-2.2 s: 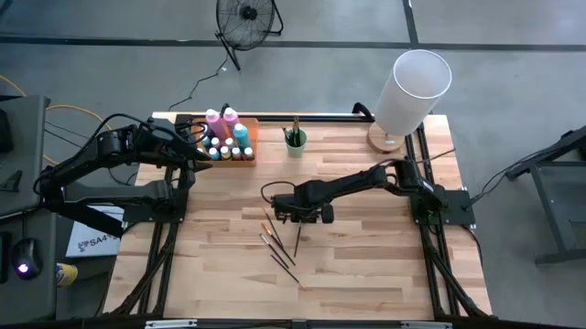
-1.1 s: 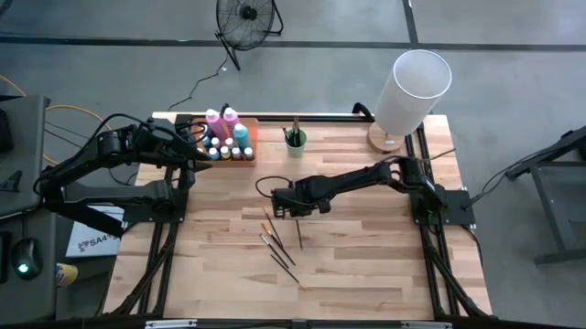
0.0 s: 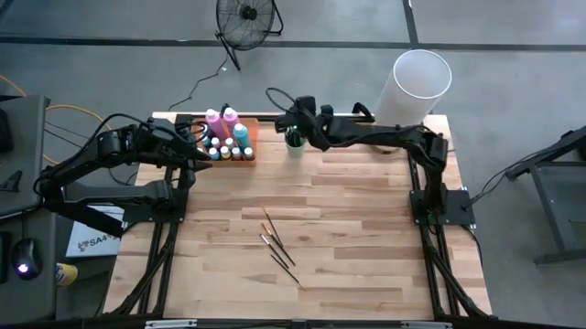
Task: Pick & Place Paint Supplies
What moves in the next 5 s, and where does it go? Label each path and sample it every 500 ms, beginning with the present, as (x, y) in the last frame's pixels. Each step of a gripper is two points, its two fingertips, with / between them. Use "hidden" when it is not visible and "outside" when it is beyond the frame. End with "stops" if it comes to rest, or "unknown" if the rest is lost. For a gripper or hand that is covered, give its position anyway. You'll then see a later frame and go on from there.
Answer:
fine-tipped paintbrush: (273, 228) (273, 228) (273, 228) (273, 228) (273, 228) (273, 228) (273, 228) (273, 228) (273, 228) (278, 215) (284, 202)
robot's left gripper: (211, 159)/(212, 165) (211, 159)/(212, 165) (217, 158)/(219, 163) (247, 176)/(246, 183) (263, 198)/(255, 206) (267, 204)/(258, 210) (267, 207)/(258, 212) (260, 210)/(258, 211) (259, 211)/(259, 212) (260, 206)/(260, 206) (263, 189)/(263, 189)
robot's right gripper: (295, 108)/(295, 108) (292, 120)/(295, 119) (311, 132)/(319, 129) (348, 147)/(356, 141) (361, 155)/(369, 148) (361, 160)/(368, 153) (360, 160)/(368, 153) (360, 160)/(368, 153) (360, 161)/(368, 154) (360, 168)/(367, 161) (358, 190)/(364, 181)

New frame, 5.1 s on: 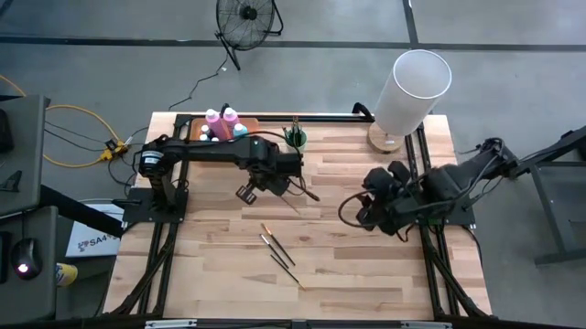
fine-tipped paintbrush: (285, 199) (290, 160) (296, 137) hidden hidden hidden (294, 136) stops
robot's left gripper: (264, 184)/(264, 184) (265, 139)/(265, 139) (270, 107)/(270, 107) (273, 109)/(273, 109) (282, 108)/(277, 112) (280, 115)/(280, 125) (258, 168)/(264, 177) (249, 210)/(246, 219) (262, 216)/(256, 223) (267, 221)/(260, 228) (263, 227)/(259, 230)
robot's right gripper: (357, 195)/(363, 186) (351, 192)/(359, 185) (351, 193)/(358, 185) (351, 191)/(358, 182) (352, 193)/(358, 184) (354, 191)/(361, 182) (354, 194)/(361, 186) (356, 208)/(361, 199) (354, 211)/(360, 202) stops

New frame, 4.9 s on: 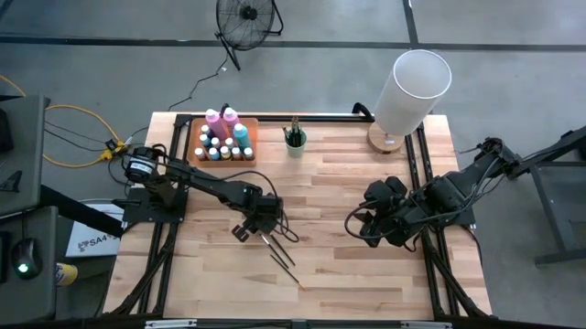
paintbrush with wide orange bristles: (278, 244) (279, 243) (277, 229) (281, 188) (287, 152) (293, 137) hidden hidden (289, 134) stops
robot's left gripper: (265, 225)/(260, 230) (260, 230)/(260, 230) (257, 219)/(257, 219) (262, 175)/(262, 175) (264, 123)/(264, 123) (271, 108)/(271, 108) (277, 112)/(276, 112) (279, 106)/(274, 112) (251, 146)/(256, 154) (240, 202)/(247, 207) (254, 233)/(262, 233)
robot's right gripper: (355, 215)/(360, 206) (355, 215)/(360, 206) (353, 216)/(358, 208) (351, 209)/(357, 201) (349, 198)/(354, 189) (349, 191)/(353, 181) (348, 186)/(352, 176) stops

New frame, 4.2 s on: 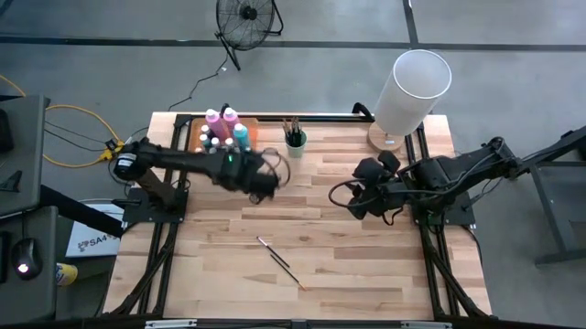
robot's left gripper: (240, 169)/(247, 176) (248, 218)/(256, 222) (253, 235)/(261, 234) (260, 238)/(267, 235) (259, 238)/(266, 234) (252, 232)/(260, 229) (250, 231)/(258, 231) (248, 231)/(255, 235) (244, 236)/(250, 240) (230, 231)/(234, 238) (226, 223)/(230, 231)
robot's right gripper: (347, 184)/(353, 176) (347, 188)/(354, 181) (351, 181)/(358, 174) (352, 177)/(359, 169) (353, 179)/(359, 171) (337, 201)/(341, 193) (327, 232)/(331, 223) (314, 277)/(316, 268) (304, 296)/(306, 286) (306, 291)/(310, 284) (306, 298)/(310, 290)

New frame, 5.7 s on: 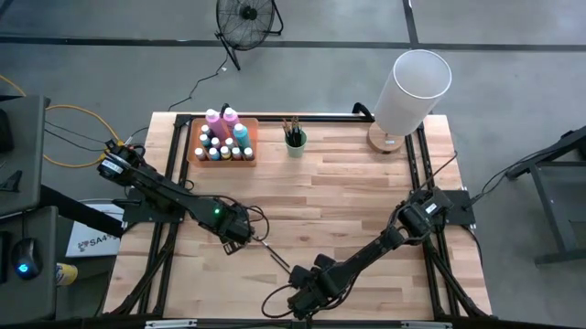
robot's left gripper: (226, 223)/(229, 231) (226, 223)/(230, 230) (226, 222)/(230, 230) (226, 222)/(230, 230) (226, 222)/(229, 230) (238, 227)/(238, 236) (259, 234)/(256, 243) (265, 251)/(260, 259) (273, 256)/(267, 263) (275, 261)/(269, 268) (270, 264)/(266, 268)

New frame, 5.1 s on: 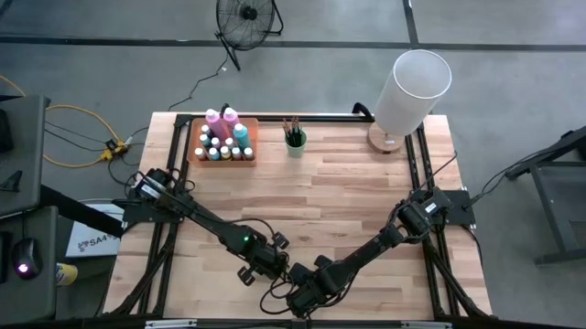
paintbrush with small orange tip: (288, 277) (288, 277) (288, 277) (287, 279) (289, 262) (290, 225) (292, 184) (291, 159) (288, 148) stops
robot's left gripper: (269, 265)/(265, 268) (266, 266)/(264, 268) (264, 267)/(264, 267) (263, 267)/(263, 267) (274, 255)/(274, 255) (282, 226)/(282, 226) (284, 187)/(284, 187) (284, 166)/(284, 166) (282, 159)/(282, 159) stops
robot's right gripper: (305, 284)/(305, 284) (305, 285)/(305, 284) (303, 285)/(303, 284) (302, 289)/(310, 278) (318, 269)/(327, 259) (333, 249)/(340, 235) (297, 195)/(308, 178) (286, 158)/(297, 142) (284, 143)/(293, 129) (296, 132)/(301, 123) (294, 132)/(296, 129)

